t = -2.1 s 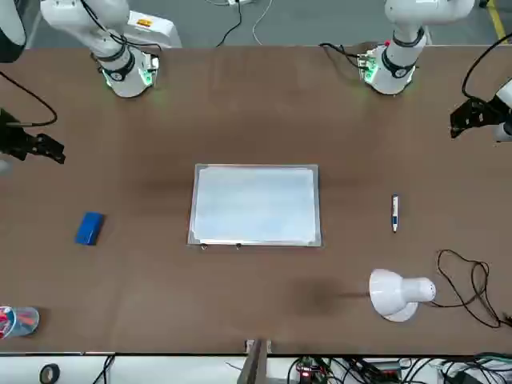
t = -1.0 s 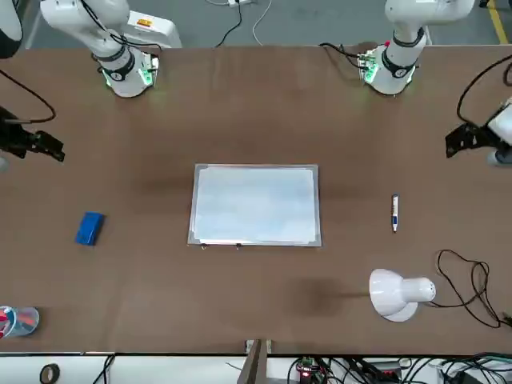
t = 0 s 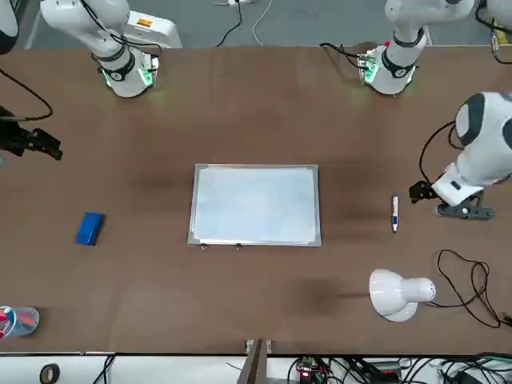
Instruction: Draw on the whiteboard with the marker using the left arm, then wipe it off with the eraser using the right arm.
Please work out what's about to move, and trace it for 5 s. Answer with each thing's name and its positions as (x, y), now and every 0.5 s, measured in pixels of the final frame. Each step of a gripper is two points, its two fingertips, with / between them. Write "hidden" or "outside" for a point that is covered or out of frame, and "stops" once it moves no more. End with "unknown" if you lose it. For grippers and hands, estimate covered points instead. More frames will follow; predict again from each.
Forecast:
blue and white marker: (395, 213) (395, 213) (395, 213) (395, 213) (395, 213) (395, 213) (389, 213) (357, 206) (301, 194) (265, 190) (235, 186)
right gripper: (413, 203)/(410, 190) (400, 207)/(397, 195) (393, 209)/(390, 198) (390, 210)/(386, 199) (390, 210)/(388, 200) (391, 210)/(389, 201) (385, 209)/(382, 200) (354, 202)/(352, 196) (299, 193)/(295, 188) (263, 190)/(259, 185) (234, 188)/(231, 184)

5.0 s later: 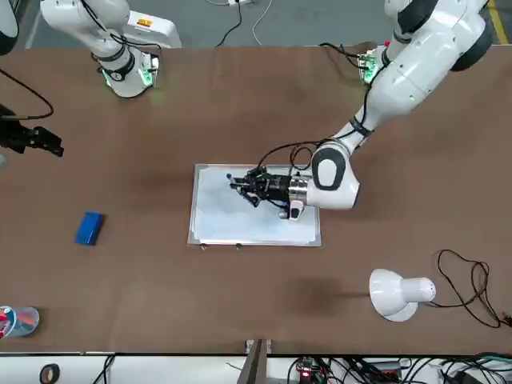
blue and white marker: (235, 186) (233, 187) (232, 187) (230, 188) (231, 189) (233, 192) (235, 195) (237, 193) (239, 191) (244, 196) (246, 199)
right gripper: (234, 188)/(231, 184) (232, 188)/(229, 184) (230, 189)/(227, 185) (229, 189)/(226, 185) (229, 191)/(226, 187) (232, 194)/(229, 190) (235, 197)/(231, 193) (235, 194)/(232, 190) (238, 193)/(234, 189) (242, 198)/(239, 194) (244, 201)/(241, 197)

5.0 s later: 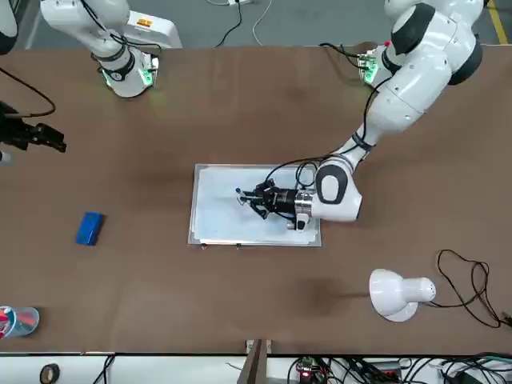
blue and white marker: (246, 199) (257, 199) (290, 198) (332, 200) (372, 204) (406, 207) (411, 211) (403, 211) (399, 209) stops
left gripper: (65, 152)/(64, 136) (65, 152)/(64, 136) (61, 155)/(60, 139) (61, 167)/(59, 153) (65, 184)/(63, 171) (56, 189)/(55, 175) (62, 211)/(61, 198) (73, 229)/(72, 217) (79, 230)/(78, 219) (85, 231)/(84, 222) (93, 228)/(93, 218)
right gripper: (244, 201)/(241, 197) (255, 201)/(252, 197) (288, 200)/(285, 195) (328, 197)/(325, 192) (366, 195)/(363, 190) (400, 199)/(397, 192) (404, 203)/(401, 196) (398, 202)/(394, 195) (394, 203)/(390, 195) (390, 203)/(386, 195) (389, 206)/(386, 197)

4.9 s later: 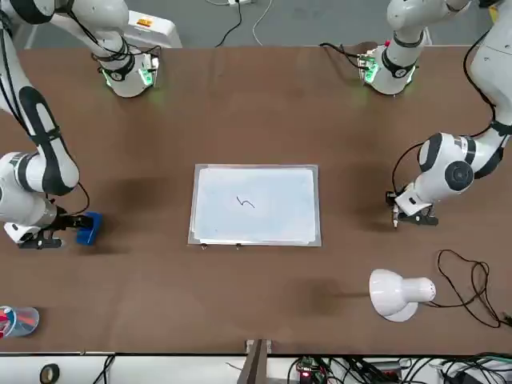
blue eraser: (90, 228) (90, 228) (90, 228) (90, 228) (90, 228) (89, 228) (95, 228) (106, 227) (117, 227) (164, 220) (195, 214)
left gripper: (93, 228)/(93, 218) (94, 230)/(94, 218) (95, 231)/(96, 219) (97, 232)/(97, 219) (99, 232)/(100, 220) (98, 232)/(99, 221) (104, 232)/(105, 222) (115, 232)/(117, 223) (126, 233)/(128, 223) (173, 225)/(175, 215) (204, 218)/(207, 209)
right gripper: (390, 206)/(387, 197) (385, 206)/(382, 197) (386, 210)/(384, 200) (412, 205)/(409, 193) (434, 182)/(430, 167) (447, 157)/(445, 137) (452, 144)/(449, 122) (451, 138)/(449, 116) (451, 132)/(448, 111) (454, 131)/(451, 110) (456, 130)/(454, 110)

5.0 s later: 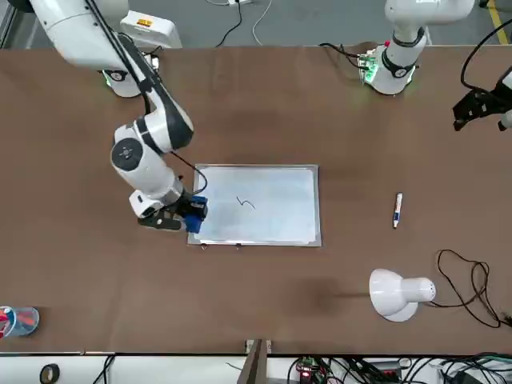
blue eraser: (195, 214) (220, 206) (226, 203) (230, 201) (234, 200) (242, 198) (254, 196) (256, 196) (255, 199) (245, 205) (225, 204)
left gripper: (204, 218)/(207, 209) (229, 210)/(232, 199) (235, 206)/(238, 195) (239, 203)/(243, 193) (242, 202)/(246, 191) (251, 201)/(255, 190) (263, 198)/(268, 186) (266, 199)/(270, 187) (264, 203)/(269, 191) (254, 208)/(258, 197) (235, 207)/(238, 197)

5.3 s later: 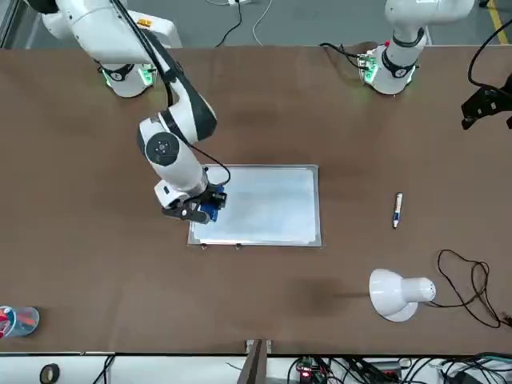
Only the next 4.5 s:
blue eraser: (214, 203) (218, 210) (224, 212) (238, 208) (249, 204) (258, 199) (236, 208) (209, 208) (168, 209) (130, 206)
left gripper: (223, 207)/(226, 196) (227, 213)/(230, 203) (233, 214)/(236, 203) (247, 209)/(251, 198) (258, 204)/(262, 193) (267, 199)/(271, 189) (245, 211)/(249, 200) (217, 212)/(221, 201) (178, 212)/(179, 199) (141, 208)/(140, 194)

